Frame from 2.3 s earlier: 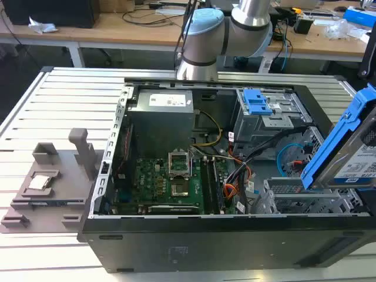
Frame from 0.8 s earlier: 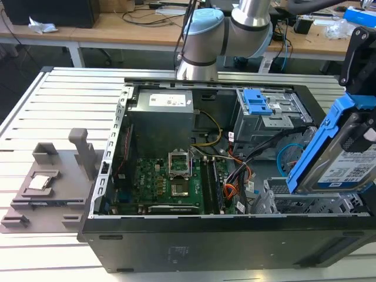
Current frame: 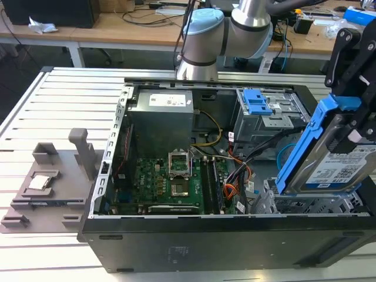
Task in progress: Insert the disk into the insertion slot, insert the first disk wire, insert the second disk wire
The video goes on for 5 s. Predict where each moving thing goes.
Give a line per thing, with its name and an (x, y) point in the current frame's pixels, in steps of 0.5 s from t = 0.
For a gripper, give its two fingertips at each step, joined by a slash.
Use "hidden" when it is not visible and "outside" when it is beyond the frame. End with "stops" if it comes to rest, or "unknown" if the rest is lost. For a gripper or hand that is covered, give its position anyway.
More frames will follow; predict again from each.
hard disk in blue caddy: (345, 147) (338, 148) (333, 149) (329, 150) (324, 151) (320, 152) (321, 152) (323, 151) (325, 151) stops
gripper: (326, 129)/(337, 147) (317, 130)/(328, 147) (313, 131)/(323, 148) (310, 133)/(320, 151) (307, 136)/(316, 154) (301, 134)/(309, 151) (299, 130)/(307, 146) (301, 128)/(310, 144) (306, 130)/(315, 145) (310, 131)/(319, 146) (310, 134)/(319, 149)

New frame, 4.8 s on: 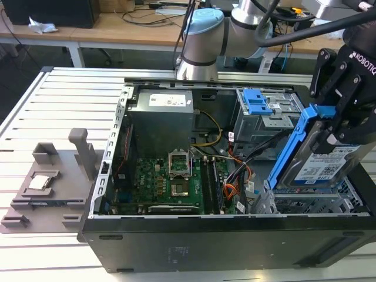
hard disk in blue caddy: (328, 150) (327, 154) (325, 157) (323, 160) (322, 162) (321, 164) (320, 165) (319, 166) (318, 168) (317, 169) (314, 173)
gripper: (310, 133)/(319, 148) (310, 136)/(318, 151) (308, 139)/(315, 154) (306, 142)/(314, 156) (305, 144)/(312, 159) (304, 145)/(311, 160) (303, 147)/(310, 161) (302, 148)/(309, 163) (301, 150)/(308, 165) stops

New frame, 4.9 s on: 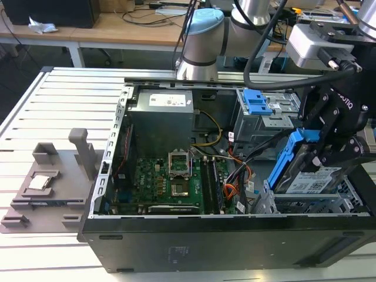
hard disk in blue caddy: (316, 170) (307, 183) (297, 195) (293, 200) stops
gripper: (299, 152)/(306, 167) (299, 150)/(307, 169) (300, 155)/(305, 165) (302, 160)/(303, 160) (307, 159)/(307, 160) (314, 159)/(314, 159) (312, 163)/(312, 164) (312, 163)/(312, 164) (312, 163)/(312, 164) (312, 163)/(313, 165) (309, 157)/(316, 171)

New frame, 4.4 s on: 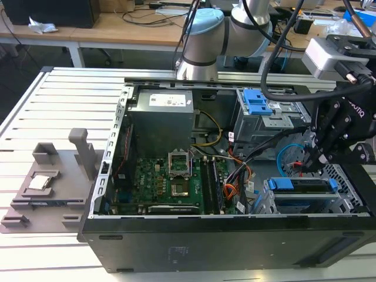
gripper: (312, 163)/(312, 164) (309, 157)/(316, 171) (309, 157)/(316, 171) (310, 155)/(317, 169) (312, 151)/(319, 166) (311, 151)/(318, 165) (305, 152)/(312, 166) (303, 152)/(309, 166) (303, 156)/(309, 169) (303, 156)/(309, 170) (305, 162)/(306, 165)

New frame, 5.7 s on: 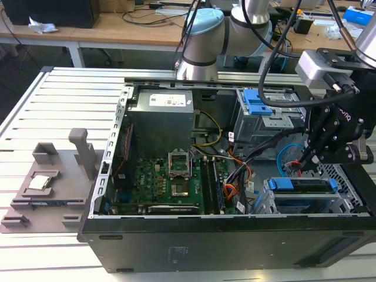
red and orange disk power wire: (295, 164) (298, 167) (300, 169) (303, 170) (307, 169) (309, 170) (308, 170) (307, 170) (305, 170) stops
gripper: (305, 162)/(306, 165) (307, 166)/(309, 169) (309, 170)/(311, 173) (314, 171)/(316, 174) (320, 171)/(322, 174) (323, 171)/(325, 174) (325, 172)/(327, 175) (322, 172)/(324, 175) (316, 171)/(318, 175) (314, 173)/(316, 176) (313, 174)/(315, 177)

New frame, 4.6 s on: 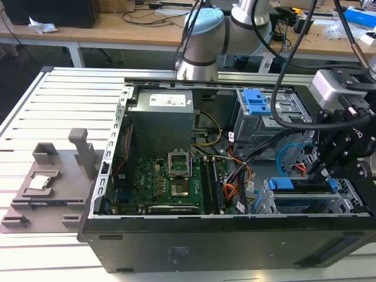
gripper: (314, 173)/(315, 177) (313, 175)/(314, 178) (312, 176)/(314, 179) (313, 177)/(314, 180) (312, 177)/(314, 181) (312, 175)/(315, 182) (318, 166)/(322, 173) (323, 159)/(326, 165) (324, 160)/(324, 160) (326, 158)/(326, 158) (328, 154)/(328, 155)

